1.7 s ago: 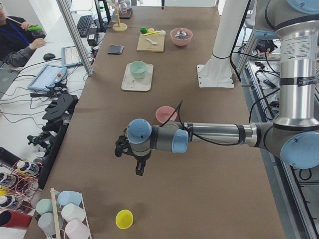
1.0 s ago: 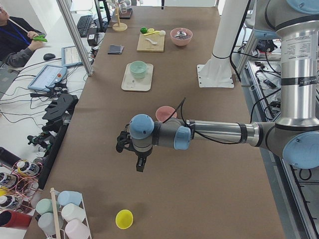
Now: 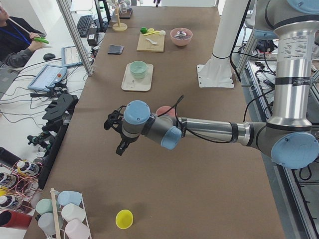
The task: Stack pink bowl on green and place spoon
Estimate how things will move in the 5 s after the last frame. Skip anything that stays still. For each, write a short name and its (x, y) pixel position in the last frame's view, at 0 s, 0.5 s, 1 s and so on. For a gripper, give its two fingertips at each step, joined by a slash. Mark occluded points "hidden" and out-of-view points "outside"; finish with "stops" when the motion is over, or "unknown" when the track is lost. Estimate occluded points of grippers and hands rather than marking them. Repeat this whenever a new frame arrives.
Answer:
small pink bowl: (166, 115) (166, 115) (166, 115) (166, 115) (166, 115) (166, 115) (165, 114) (164, 111) (158, 101) (151, 88) (143, 74)
robot's left gripper: (121, 151)/(131, 136) (118, 144)/(130, 131) (129, 130)/(138, 117) (146, 123)/(152, 111) (155, 124)/(161, 114) (159, 124)/(163, 117) (160, 124)/(162, 120) (161, 119)/(161, 118) (153, 105)/(154, 105) (143, 79)/(143, 78) (135, 67)/(135, 66)
robot's right gripper: (157, 9)/(155, 5) (156, 9)/(154, 6) (154, 15)/(154, 12) (154, 22)/(154, 18) stops

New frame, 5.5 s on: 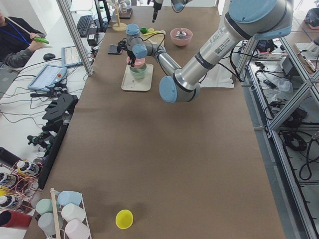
robot's left gripper: (133, 67)/(133, 67) (133, 69)/(133, 69) (134, 71)/(134, 71) (136, 71)/(136, 71) (136, 72)/(136, 72) (135, 74)/(137, 71) (130, 76)/(135, 67) (118, 97)/(127, 87) (111, 130)/(123, 118) (113, 137)/(125, 125) (113, 137)/(125, 126)
robot's right gripper: (154, 24)/(154, 19) (154, 24)/(154, 19) (154, 24)/(154, 19) (154, 24)/(154, 19) (154, 24)/(154, 19) (154, 24)/(154, 19) (151, 25)/(152, 20) (148, 31)/(151, 27) (147, 40)/(152, 35) (147, 42)/(151, 39) (148, 42)/(151, 40)

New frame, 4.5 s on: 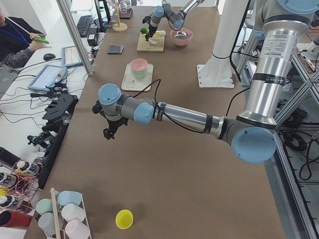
white spoon: (152, 41) (152, 41) (150, 41) (147, 41) (143, 41) (140, 49) (138, 56) (138, 61) (139, 63) (138, 63) (137, 63)
robot's right gripper: (147, 42)/(151, 39) (148, 42)/(151, 40) (148, 42)/(150, 41) (146, 42)/(147, 41) (139, 41)/(141, 41) (134, 45)/(136, 44) (130, 55)/(132, 54) (134, 61)/(136, 60) (136, 63)/(137, 62) (135, 63)/(137, 61) (130, 61)/(137, 55)

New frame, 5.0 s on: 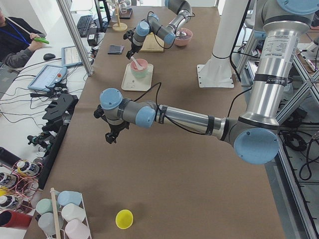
robot's left gripper: (115, 142)/(127, 129) (121, 158)/(131, 143) (128, 172)/(133, 155) (139, 172)/(143, 154) (141, 168)/(145, 150) (140, 168)/(144, 150) (141, 169)/(145, 151) (142, 170)/(146, 152) (143, 173)/(146, 155) (144, 175)/(147, 157) (144, 176)/(147, 158)
robot's right gripper: (129, 60)/(137, 54) (127, 45)/(132, 38) (131, 29)/(133, 23) (138, 16)/(138, 10) (151, 6)/(150, 2) (164, 5)/(164, 0) stops

